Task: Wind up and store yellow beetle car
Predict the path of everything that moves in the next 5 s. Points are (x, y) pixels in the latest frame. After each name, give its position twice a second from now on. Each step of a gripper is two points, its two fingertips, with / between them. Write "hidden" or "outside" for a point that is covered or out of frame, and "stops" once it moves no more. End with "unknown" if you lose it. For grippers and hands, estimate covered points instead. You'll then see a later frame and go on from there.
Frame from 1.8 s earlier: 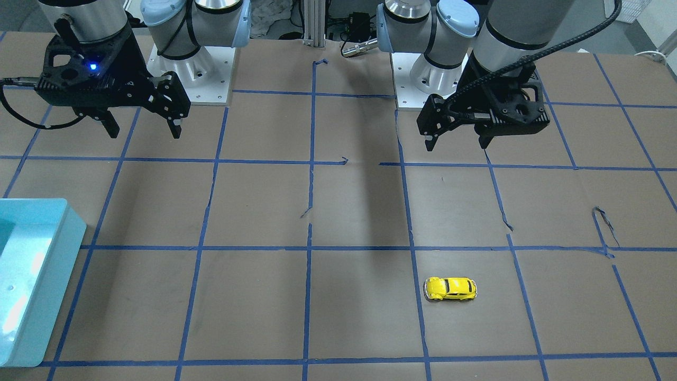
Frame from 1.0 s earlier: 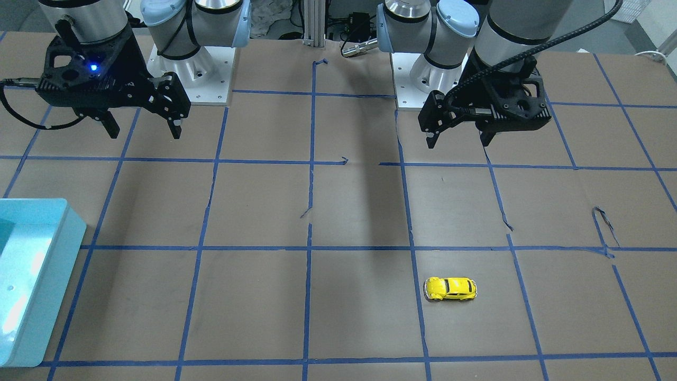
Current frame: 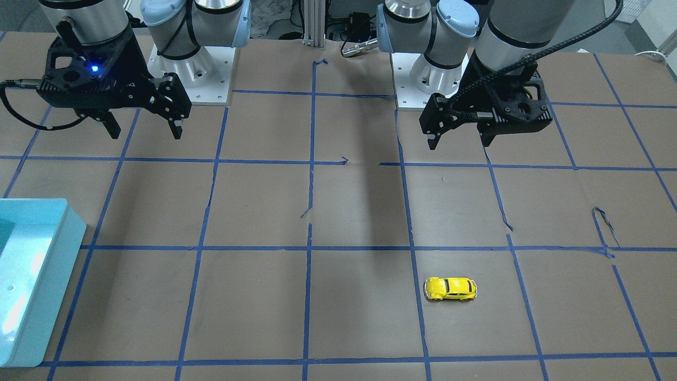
robot's left gripper: (480, 145)/(432, 149) (484, 147)/(436, 151) (487, 148)/(440, 153) (487, 152)/(439, 157) (488, 153)/(444, 162) (491, 183)/(454, 200) (479, 205)/(462, 238) (467, 234)/(462, 272) (459, 254)/(458, 292) (456, 263)/(455, 300) (453, 267)/(452, 304)

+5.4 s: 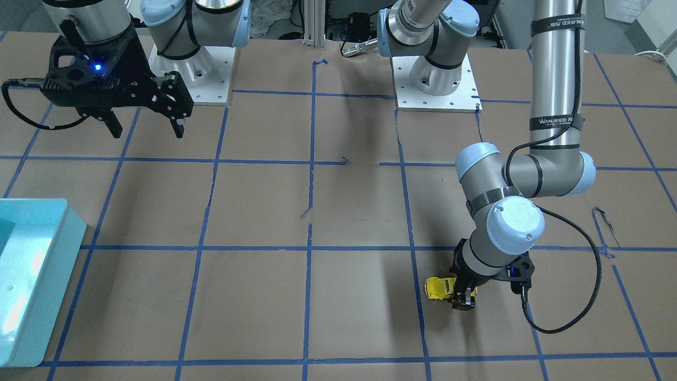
yellow beetle toy car: (451, 289) (446, 288) (440, 288) (410, 285) (403, 286) (406, 288) (427, 290) (448, 292) (462, 292) (475, 292) (479, 292)
robot's left gripper: (452, 270)/(451, 303) (451, 278)/(451, 297) (434, 279)/(436, 298) (402, 275)/(406, 294) (394, 276)/(399, 296) (404, 279)/(407, 298) (424, 281)/(427, 300) (445, 284)/(448, 302) (466, 283)/(468, 302) (488, 283)/(490, 301) (502, 278)/(508, 308)

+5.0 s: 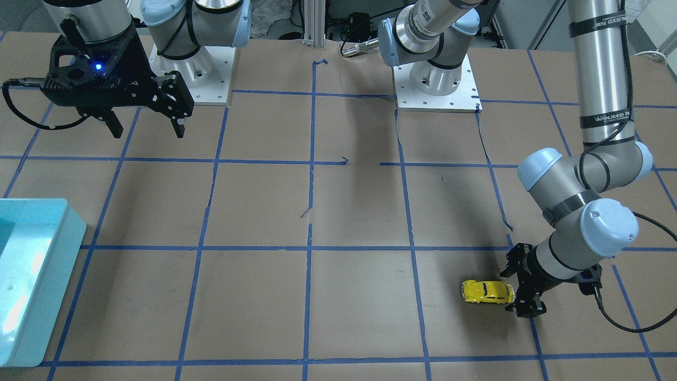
yellow beetle toy car: (488, 292) (365, 284) (243, 276) (121, 268) stops
robot's left gripper: (501, 279)/(507, 308) (507, 272)/(514, 310) (531, 255)/(526, 293) (566, 232)/(547, 266) (559, 207)/(520, 225) (514, 190)/(464, 195) (504, 168)/(451, 166) (495, 145)/(445, 143) stops
robot's right gripper: (180, 134)/(123, 135) (180, 134)/(123, 135) (179, 135)/(123, 135) (179, 134)/(122, 135) (180, 140)/(122, 142) (155, 162)/(100, 159) (126, 226)/(90, 200) (121, 260)/(106, 220) (115, 271)/(107, 231) (115, 273)/(112, 233) (113, 279)/(112, 241)

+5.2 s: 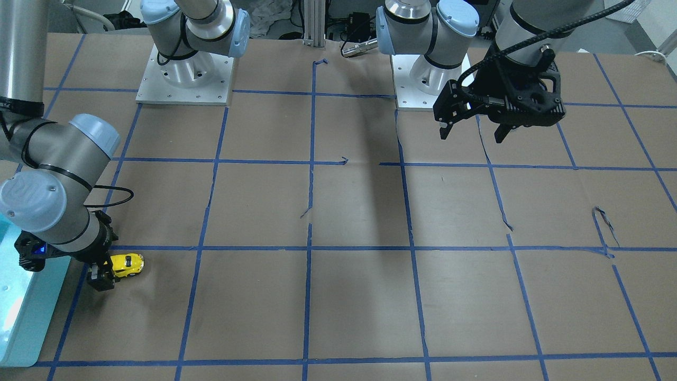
yellow beetle toy car: (116, 268) (116, 268) (114, 267) (111, 266) (107, 265) (105, 265) hidden hidden hidden hidden (4, 285)
robot's right gripper: (115, 279)/(114, 241) (115, 281)/(114, 247) (116, 279)/(115, 253) (116, 275)/(114, 257) (107, 275)/(105, 256) (80, 269)/(73, 251) (17, 262)/(1, 250) outside outside (3, 287)/outside outside

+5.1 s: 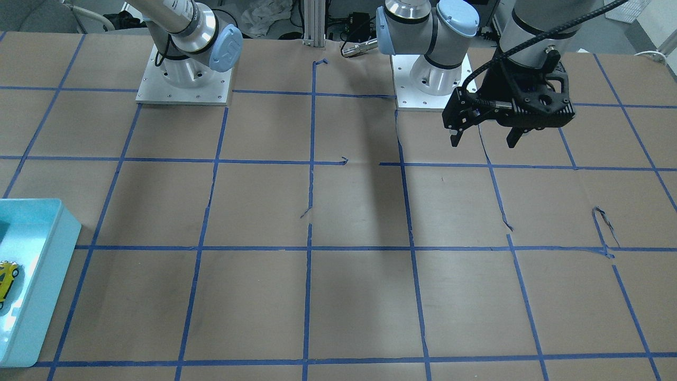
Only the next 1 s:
robot's right gripper: outside (2, 253)/outside (136, 206)/(76, 210)

